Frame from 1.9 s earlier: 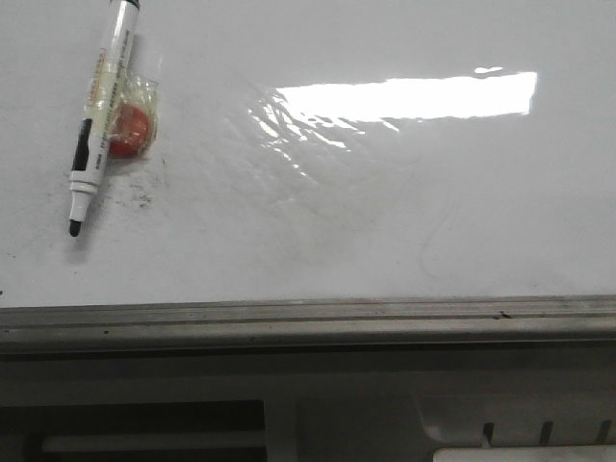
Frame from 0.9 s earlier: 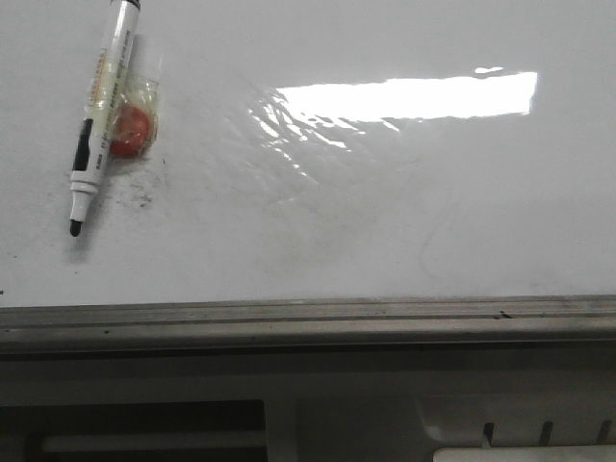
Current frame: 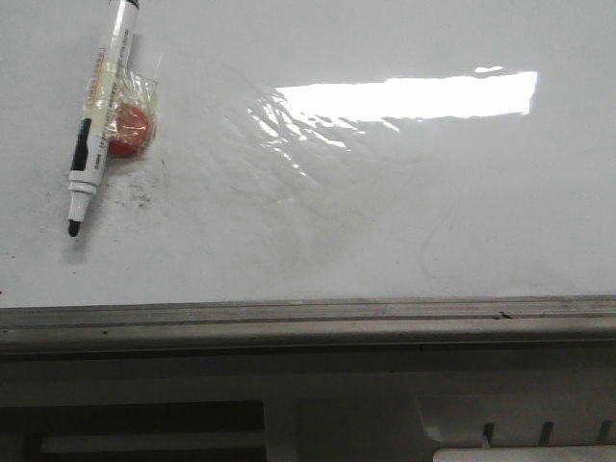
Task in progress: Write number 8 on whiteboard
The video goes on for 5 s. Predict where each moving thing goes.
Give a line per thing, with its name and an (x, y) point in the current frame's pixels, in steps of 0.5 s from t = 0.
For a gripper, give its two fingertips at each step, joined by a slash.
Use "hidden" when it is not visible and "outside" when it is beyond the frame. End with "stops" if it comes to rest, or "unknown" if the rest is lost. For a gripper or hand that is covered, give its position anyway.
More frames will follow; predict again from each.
white marker with taped red magnet: (107, 115) (107, 115) (107, 115) (107, 115) (107, 115) (107, 115) (113, 112) (142, 125) (217, 143) (270, 140) (291, 144)
left gripper: outside outside outside outside outside (37, 119)/(0, 96) (86, 143)/(58, 125) (135, 177)/(113, 160) (196, 208)/(173, 181) (242, 216)/(219, 178) (259, 226)/(237, 179)

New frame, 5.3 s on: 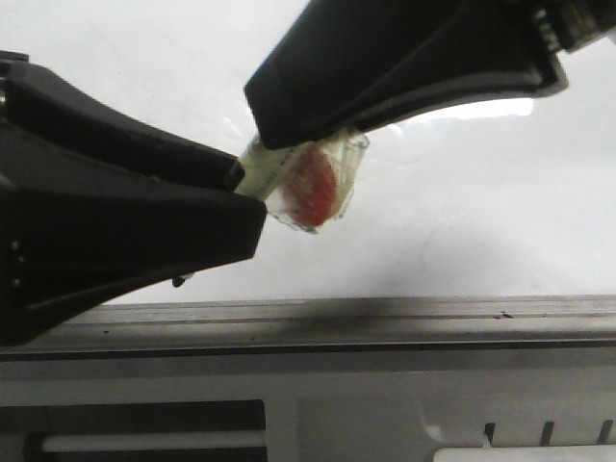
white marker with taped red magnet: (294, 142) (299, 63) (303, 7) (297, 40) (300, 45) (302, 0) (247, 25) (209, 53) (185, 75) (151, 102) (117, 128)
left gripper: (261, 229)/(239, 180) outside outside outside outside (16, 0)/(0, 0) (110, 36)/(95, 32) (191, 99)/(166, 80) (187, 136)/(141, 94) (159, 153)/(89, 87) (131, 170)/(38, 79)
right gripper: (257, 118)/(313, 115) outside outside outside (277, 37)/(313, 35) outside (195, 6)/(245, 5) (184, 12)/(243, 11) (165, 13)/(243, 19) (146, 8)/(247, 26) (127, 3)/(251, 33)

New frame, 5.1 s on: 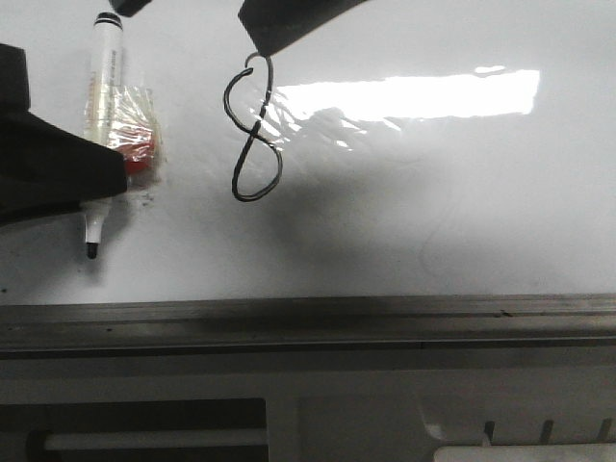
white marker with taped red magnet: (110, 134) (106, 140) (102, 147) stops
left gripper: (125, 173)/(27, 77) (76, 153)/(16, 73) (27, 133)/(5, 69) outside outside outside outside outside outside outside outside

